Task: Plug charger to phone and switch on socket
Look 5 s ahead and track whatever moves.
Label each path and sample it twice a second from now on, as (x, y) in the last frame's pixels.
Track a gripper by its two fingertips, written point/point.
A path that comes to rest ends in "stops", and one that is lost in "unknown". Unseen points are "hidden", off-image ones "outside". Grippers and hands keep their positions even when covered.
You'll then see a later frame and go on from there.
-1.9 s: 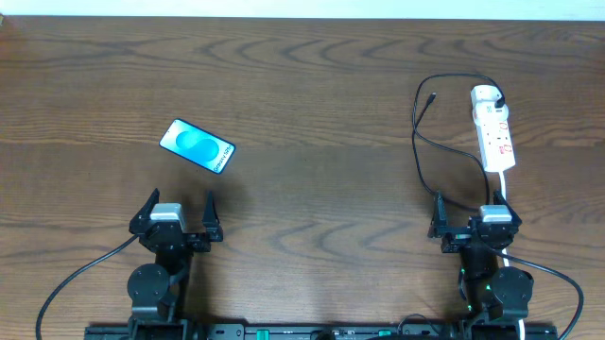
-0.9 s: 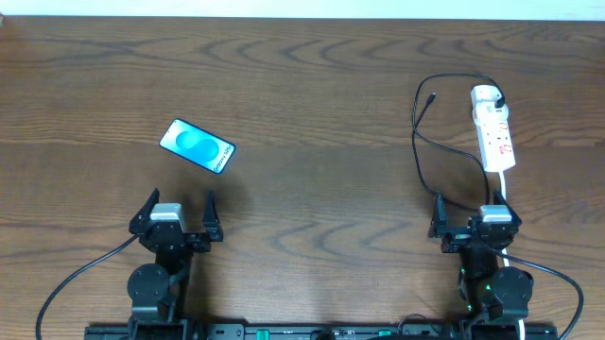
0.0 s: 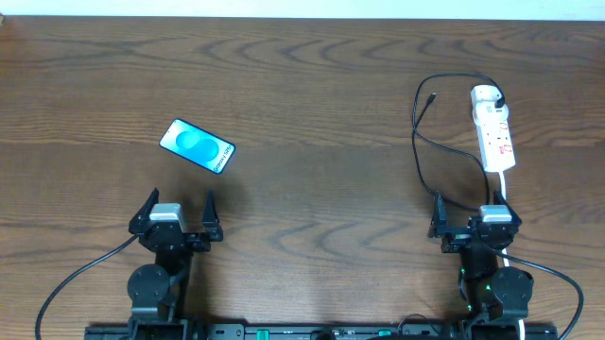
robot's left gripper: (159, 192)/(210, 192) (145, 183)/(198, 180) (144, 160)/(196, 148) (182, 151)/(227, 137) (143, 141)/(185, 105) (157, 148)/(190, 111) (170, 155)/(199, 122) (172, 152)/(200, 118) (180, 163)/(205, 132) (183, 159)/(206, 127) (184, 163)/(207, 132)

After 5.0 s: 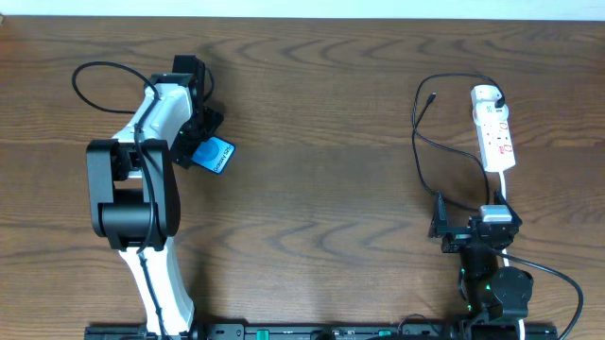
blue-screen smartphone: (197, 145) (197, 149) (197, 155) (197, 161) (198, 162) (198, 162) (198, 162) (198, 162) (198, 163) (203, 166) (231, 164)
robot's left gripper: (184, 163)/(207, 132) (187, 161)/(204, 137) (189, 162)/(207, 142) (188, 172)/(215, 144) (179, 177)/(210, 151) (178, 176)/(205, 147) (183, 181)/(208, 151) (188, 180)/(208, 151) (190, 177)/(207, 154) (192, 182)/(211, 160) (222, 174)/(240, 150)

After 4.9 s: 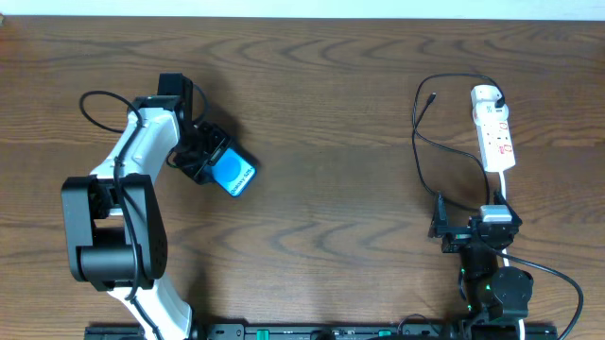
blue-screen smartphone: (221, 164) (268, 164) (315, 163) (320, 165) (322, 165) (323, 165) (323, 165) (324, 161) (325, 155) (314, 139) (314, 135)
robot's left gripper: (215, 175)/(234, 152) (253, 170)/(268, 144) (308, 174)/(323, 149) (316, 178)/(331, 150) (317, 178)/(331, 150) (317, 178)/(331, 150) (317, 178)/(331, 150) (318, 175)/(332, 147) (320, 168)/(333, 141) (310, 151)/(321, 125) (310, 145)/(320, 120)
robot's right gripper: (441, 194)/(494, 192) (441, 194)/(494, 192) (441, 194)/(494, 192) (441, 194)/(494, 192) (441, 194)/(494, 192) (441, 194)/(494, 192) (441, 194)/(494, 192) (441, 194)/(494, 192) (448, 188)/(480, 197) (441, 188)/(469, 196) (439, 178)/(475, 187)

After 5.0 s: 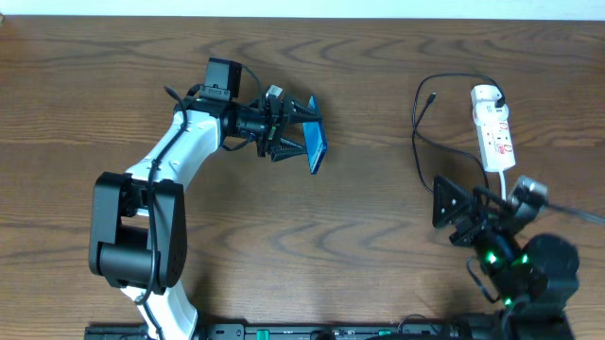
blue-screen smartphone: (314, 135) (314, 135) (313, 135) (313, 135) (312, 134) (311, 132) (330, 131) (349, 130) (349, 148) (344, 148) (325, 153)
robot's left gripper: (310, 145)/(320, 120) (310, 145)/(320, 120) (310, 146)/(320, 120) (310, 146)/(320, 119) (310, 147)/(320, 119) (309, 146)/(319, 118) (273, 117)/(279, 82) (206, 182)/(238, 159) (175, 258)/(204, 238) (225, 201)/(223, 178) (273, 184)/(266, 160)
robot's right gripper: (439, 178)/(475, 187) (357, 172)/(396, 173) (315, 173)/(355, 171) (298, 154)/(333, 154) (306, 150)/(319, 150) (315, 149)/(315, 149) (339, 135)/(339, 135) (364, 140)/(364, 140) (360, 164)/(360, 164) (357, 166)/(357, 166) (336, 171)/(336, 171)

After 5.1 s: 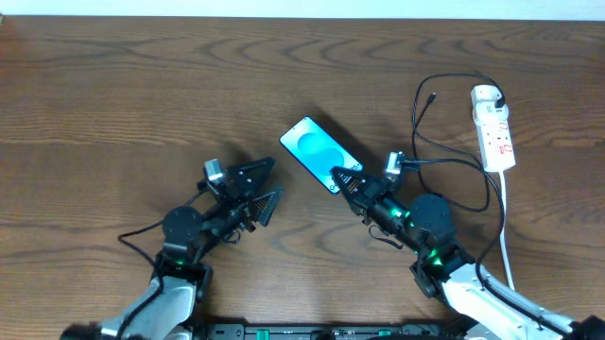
blue-screen smartphone: (320, 155) (303, 173) (296, 173) (288, 177) (286, 176) (285, 171) (285, 170) (286, 161) (287, 151) (306, 145) (320, 157)
robot's left gripper: (279, 186)/(273, 161) (284, 183)/(275, 156) (284, 172)/(274, 149) (281, 169)/(273, 149) (281, 167)/(276, 153) (284, 164)/(283, 160) (283, 163)/(283, 162) (284, 168)/(283, 167) (278, 162)/(278, 160) (308, 131)/(308, 130) (323, 152)/(324, 150)
robot's right gripper: (333, 171)/(333, 171) (314, 188)/(314, 188) (307, 187)/(307, 187) (299, 193)/(299, 193) (300, 190)/(300, 190) (300, 186)/(300, 186) (299, 186)/(299, 186) (298, 183)/(302, 192) (311, 169)/(329, 176) (338, 174)/(371, 187) (372, 144)/(419, 158)

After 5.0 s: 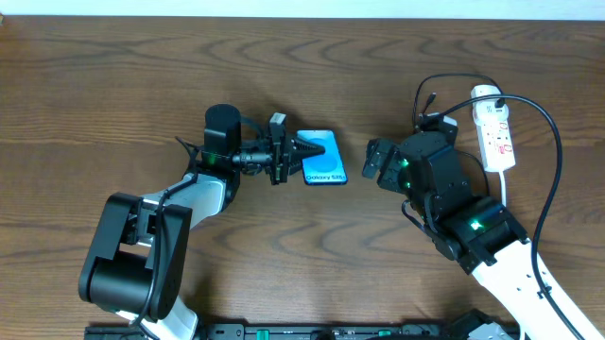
robot's right gripper: (372, 144)/(419, 158) (374, 121)/(420, 133) (371, 70)/(412, 83) (373, 77)/(410, 89) (393, 92)/(425, 104) (401, 99)/(431, 112) (362, 93)/(396, 101) (377, 89)/(409, 98) (392, 99)/(425, 107) (402, 116)/(436, 127) (392, 126)/(425, 137)

